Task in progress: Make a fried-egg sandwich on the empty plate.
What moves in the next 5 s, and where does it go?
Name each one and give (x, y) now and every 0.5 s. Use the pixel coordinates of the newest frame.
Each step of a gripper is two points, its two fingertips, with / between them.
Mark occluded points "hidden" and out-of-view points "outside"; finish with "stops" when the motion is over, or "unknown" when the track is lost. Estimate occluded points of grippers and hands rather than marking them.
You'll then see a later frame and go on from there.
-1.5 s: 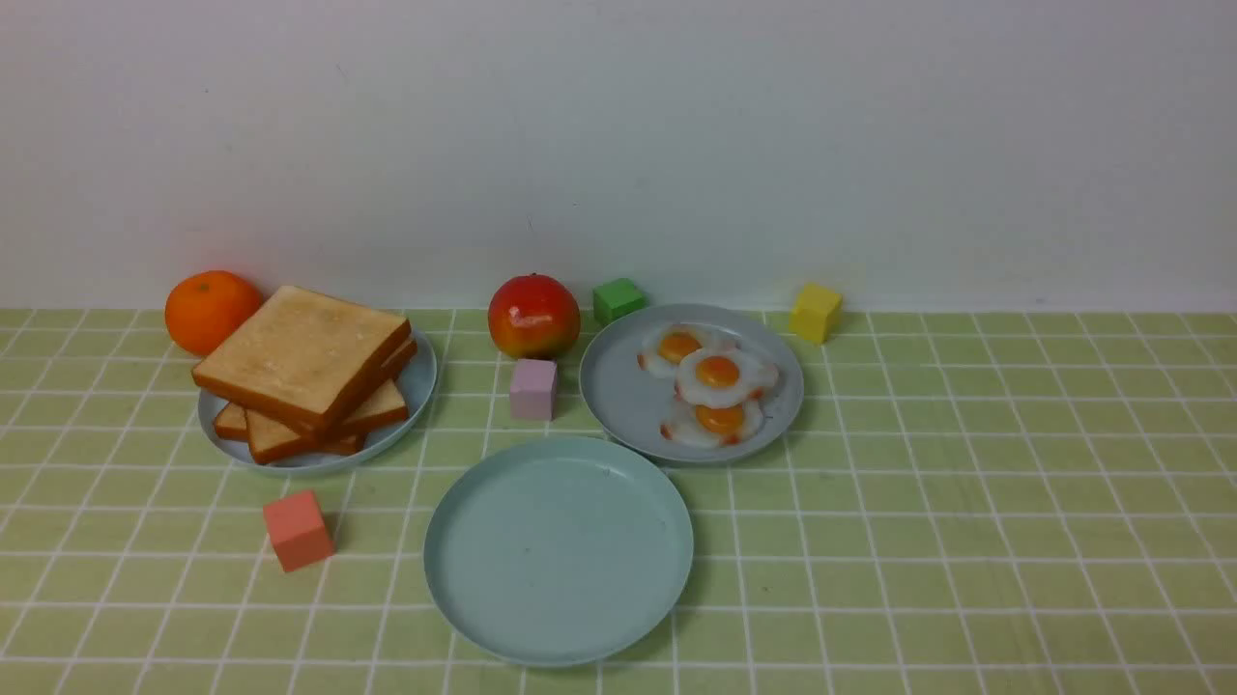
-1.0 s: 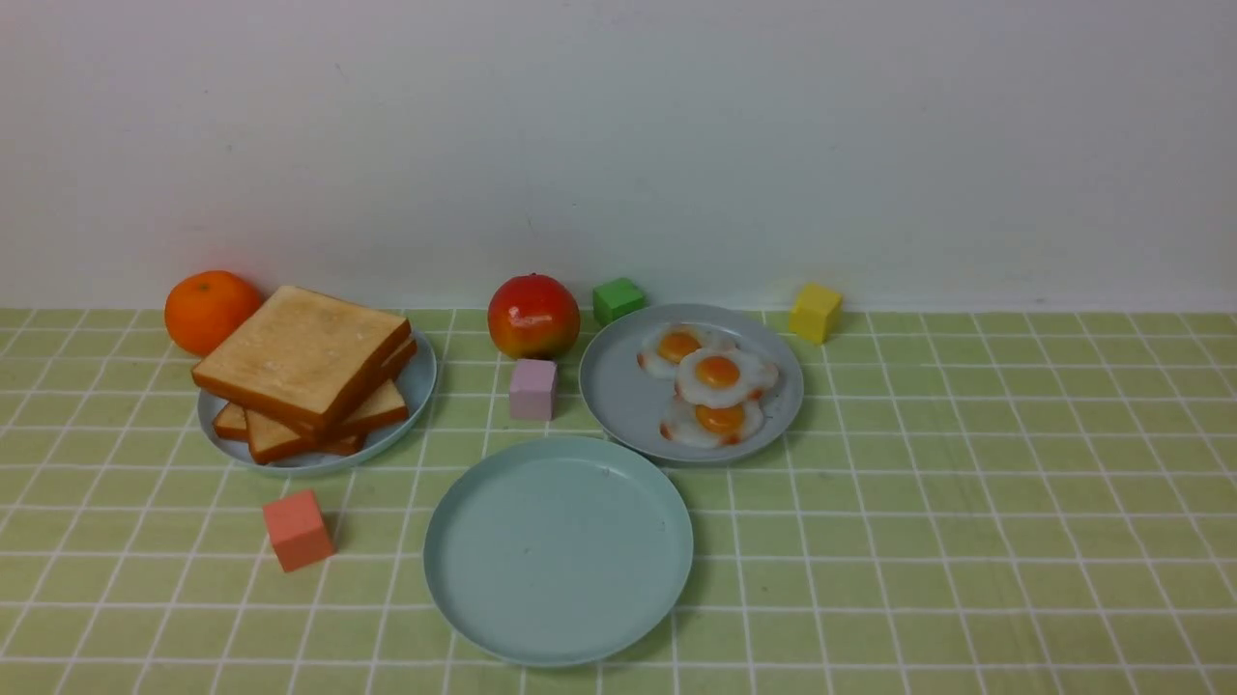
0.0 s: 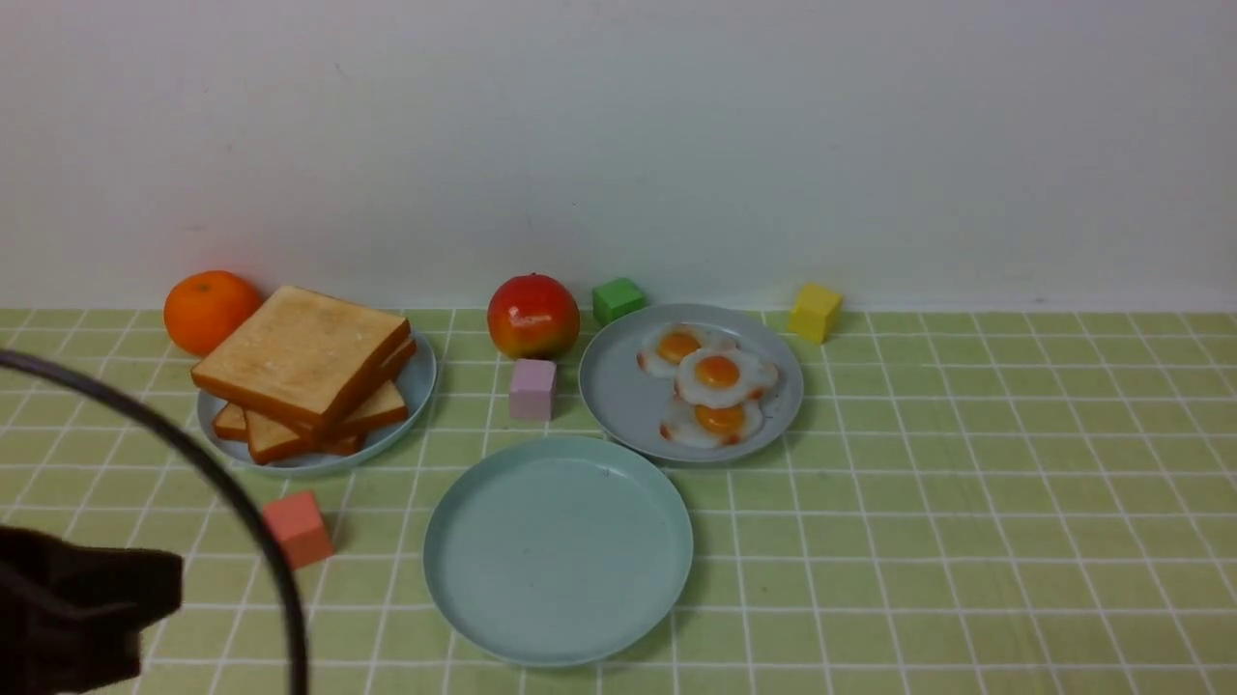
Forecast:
toast slice: (301, 357) (301, 358) (301, 359) (301, 360) (323, 370) (431, 418) (539, 465) (570, 527) (564, 554) stops
robot's left gripper: (157, 583)/(157, 583) (352, 495)/(352, 495) (345, 391)/(346, 391) (300, 368)/(352, 390) (315, 393)/(344, 408) (304, 345)/(319, 352) (529, 502)/(542, 514) (571, 574)/(583, 589) (539, 486)/(605, 538) (338, 400)/(338, 400) (314, 473)/(314, 473)
robot's right gripper: outside outside outside (1217, 536)/(1218, 535) (1219, 569)/(1221, 568) (1219, 580)/(1222, 578) (1218, 582)/(1223, 579) (1215, 590)/(1223, 586) (1086, 504)/(1141, 496) (837, 402)/(885, 414) (741, 372)/(786, 393)

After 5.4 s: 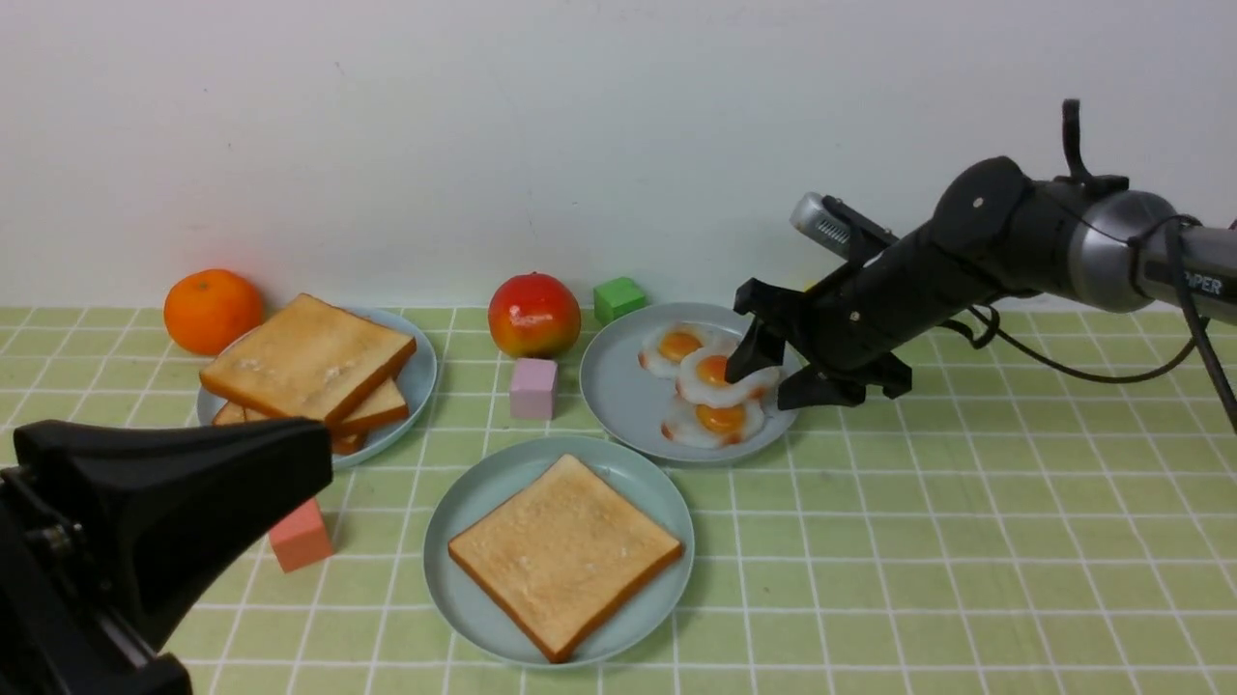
fried egg: (725, 376) (727, 376) (727, 376) (726, 376) (723, 375) (720, 374) (719, 369) (717, 313) (534, 512) (542, 534) (547, 543)
robot's left gripper: (318, 449)/(318, 449) (319, 448)/(319, 448) (319, 448)/(319, 448) (318, 448)/(319, 448) (317, 447)/(320, 449) (317, 447)/(320, 449) (316, 446)/(321, 449) (295, 470)/(301, 474) (218, 467)/(225, 470) (216, 466)/(223, 469) (235, 531)/(245, 534)
robot's right gripper: (727, 375)/(776, 399) (728, 379)/(776, 403) (730, 369)/(776, 393) (732, 361)/(775, 383) (737, 362)/(772, 380) (743, 365)/(766, 377) (752, 343)/(762, 349) (746, 276)/(756, 280) (557, 459)/(569, 461) (560, 493)/(573, 496) (666, 459)/(705, 463)

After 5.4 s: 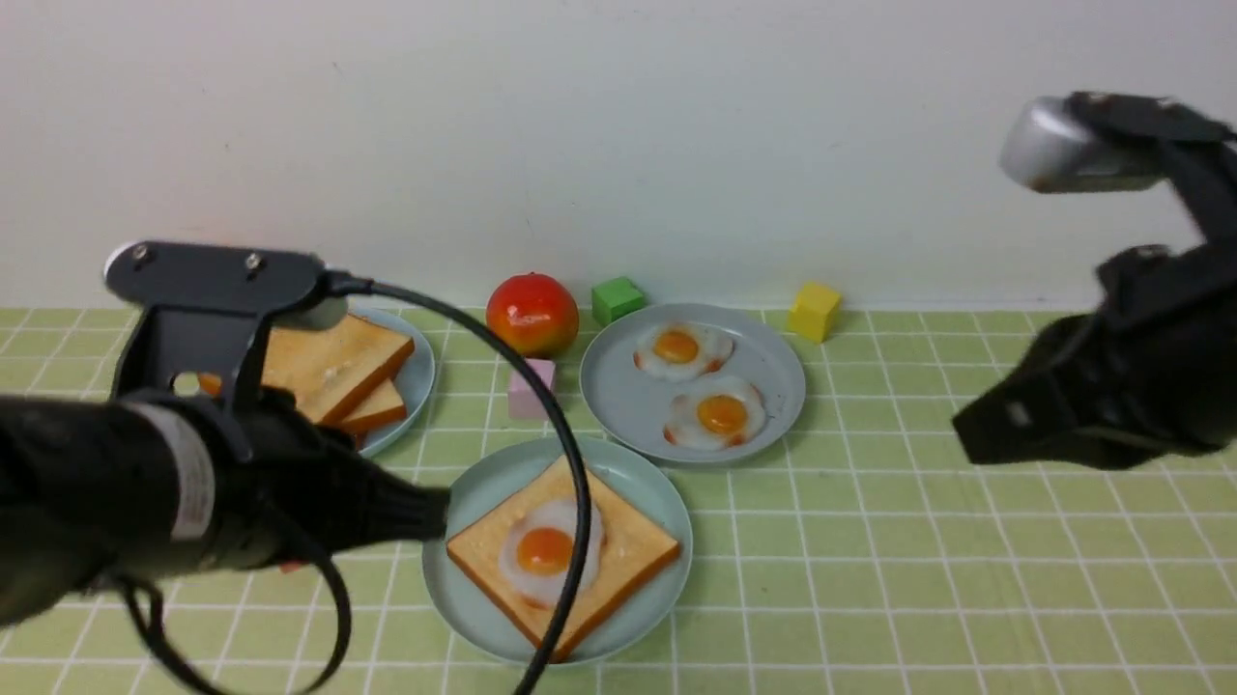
toast slice: (307, 365) (307, 365) (307, 365) (328, 371) (439, 401) (522, 450) (554, 516) (559, 528) stops
robot's left gripper: (361, 492)/(361, 492) (309, 391)/(317, 392) (305, 385)/(360, 411) (315, 403)/(337, 415) (309, 332)/(327, 343) (537, 543)/(552, 561) (564, 559)/(579, 575) (557, 553)/(589, 587) (547, 391)/(562, 400) (206, 552)/(206, 552) (231, 653)/(231, 653)
robot's right gripper: (961, 439)/(963, 438) outside (1215, 440)/(1218, 438) (1193, 445)/(1197, 443) (1193, 456)/(1198, 453) (1194, 472)/(1200, 468) (1186, 492)/(1193, 487) (1185, 497)/(1193, 491) outside outside outside

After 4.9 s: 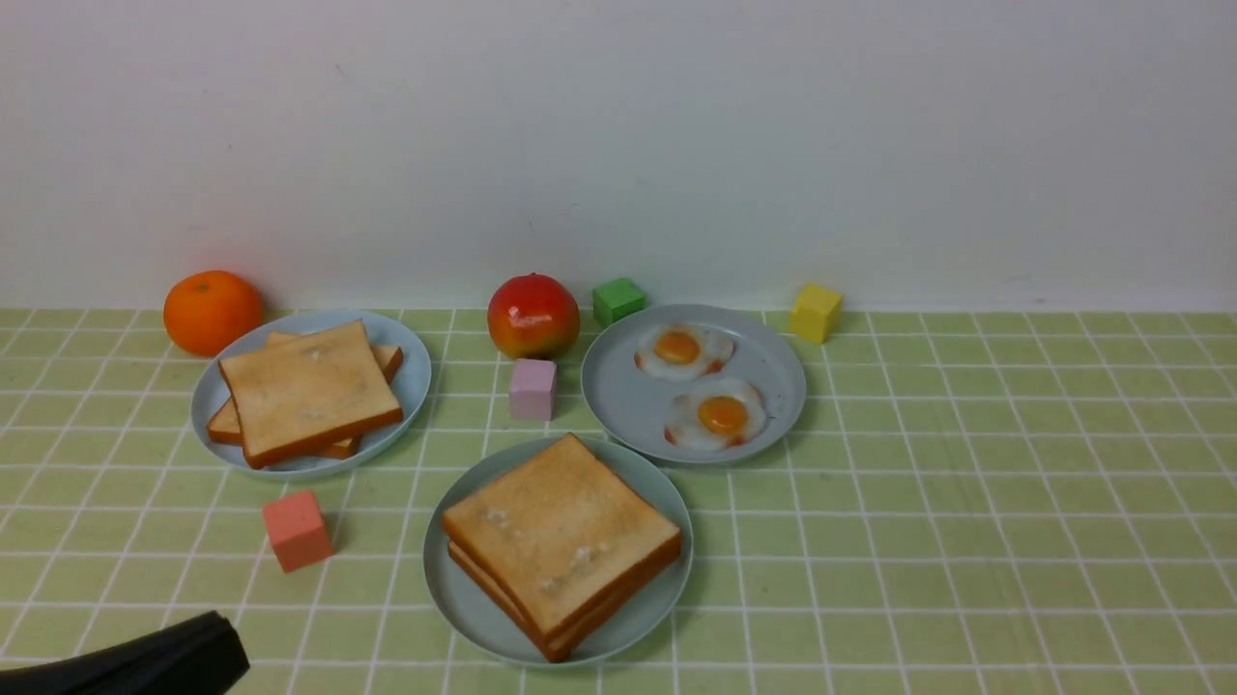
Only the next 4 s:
robot's left gripper: (228, 645)/(228, 645) (234, 667)/(234, 667) (234, 668)/(234, 668) (239, 674)/(241, 677) (238, 673)/(242, 678) (74, 619)/(74, 619) outside stops

